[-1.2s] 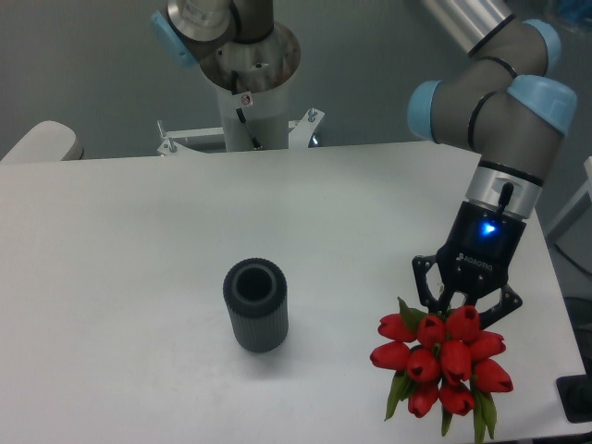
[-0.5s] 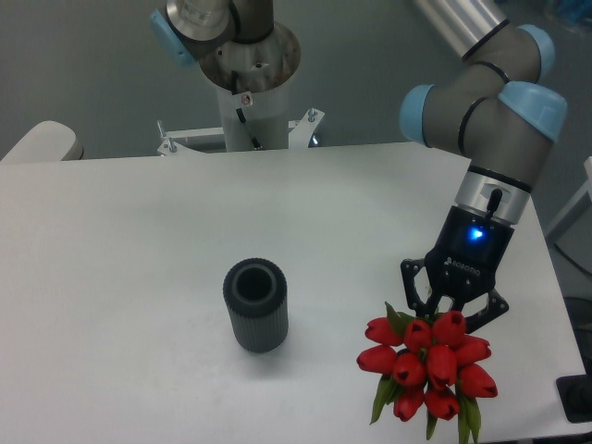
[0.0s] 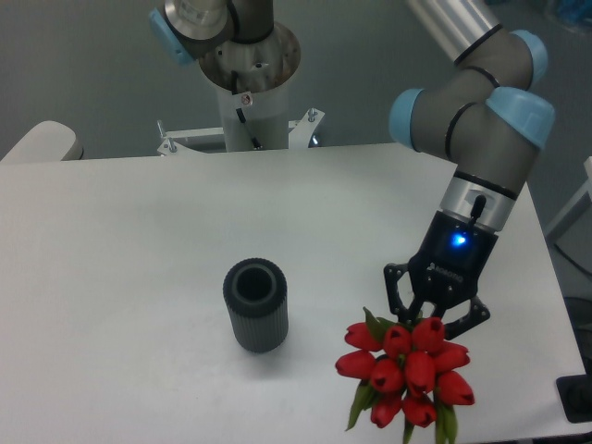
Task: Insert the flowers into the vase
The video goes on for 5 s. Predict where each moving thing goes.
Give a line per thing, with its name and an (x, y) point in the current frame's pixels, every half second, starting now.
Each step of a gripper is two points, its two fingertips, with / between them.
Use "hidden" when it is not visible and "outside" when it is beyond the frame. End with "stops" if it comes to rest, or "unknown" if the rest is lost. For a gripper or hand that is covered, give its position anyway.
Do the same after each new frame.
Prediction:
red tulip bouquet: (406, 374) (365, 364) (319, 338) (248, 290) (205, 250) (198, 221) (203, 220) (209, 227) (219, 234) (231, 242) (241, 250)
gripper: (407, 357)/(400, 353) (371, 357)/(363, 353) (337, 344)/(328, 338) (261, 307)/(253, 300) (218, 278)/(211, 271) (206, 256)/(202, 250) (217, 261)/(212, 255) (213, 263)/(208, 257) (231, 259)/(226, 253) (235, 272)/(230, 266) (248, 278)/(243, 273)

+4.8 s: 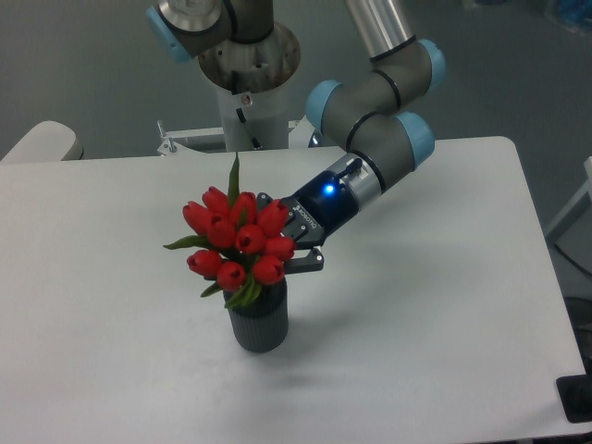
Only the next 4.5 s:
red tulip bouquet: (239, 248) (246, 255) (252, 263) (247, 284) stops
gripper: (240, 273)/(236, 268) (253, 284)/(248, 278) (263, 289)/(244, 268) (291, 294)/(250, 251) (304, 290)/(262, 249) (380, 261)/(328, 229) (473, 250)/(413, 229) (551, 241)/(488, 228) (571, 210)/(512, 186) (584, 182)/(531, 148)

